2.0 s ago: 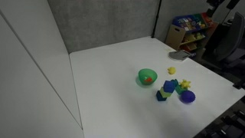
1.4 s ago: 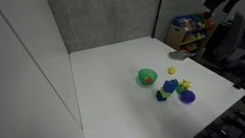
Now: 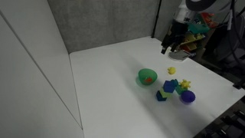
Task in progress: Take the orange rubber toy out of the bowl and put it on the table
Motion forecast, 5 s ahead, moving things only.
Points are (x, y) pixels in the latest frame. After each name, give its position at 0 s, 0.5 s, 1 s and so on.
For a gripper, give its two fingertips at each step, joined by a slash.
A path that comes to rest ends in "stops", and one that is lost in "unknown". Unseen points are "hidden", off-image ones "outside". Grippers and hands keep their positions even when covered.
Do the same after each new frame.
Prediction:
green bowl: (148, 77) (148, 77) (148, 77) (148, 77) (148, 77) (148, 77) (148, 77) (149, 77) (146, 76) (144, 75) (143, 75)
gripper: (172, 52)/(163, 54) (162, 60)/(154, 64) (156, 68)/(149, 72) (152, 71)/(145, 75) (151, 75)/(144, 79) (153, 78)/(146, 83) (155, 80)/(148, 85) (155, 80)/(149, 85) (152, 77)/(145, 82) (148, 74)/(142, 79) (148, 74)/(141, 79)

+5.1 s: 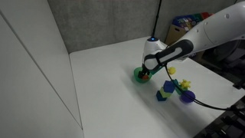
orange rubber toy: (145, 77) (145, 78) (144, 76) (146, 68) (162, 66) (174, 73) (165, 75) stops
gripper: (148, 75)/(141, 80) (147, 77)/(142, 81) (145, 76)/(141, 78) (146, 69)/(142, 71) (163, 66)/(159, 68) (182, 67)/(175, 70) (185, 65)/(177, 68) (184, 60)/(175, 62) (192, 51)/(182, 53) (212, 37)/(199, 40) (229, 21)/(215, 23)

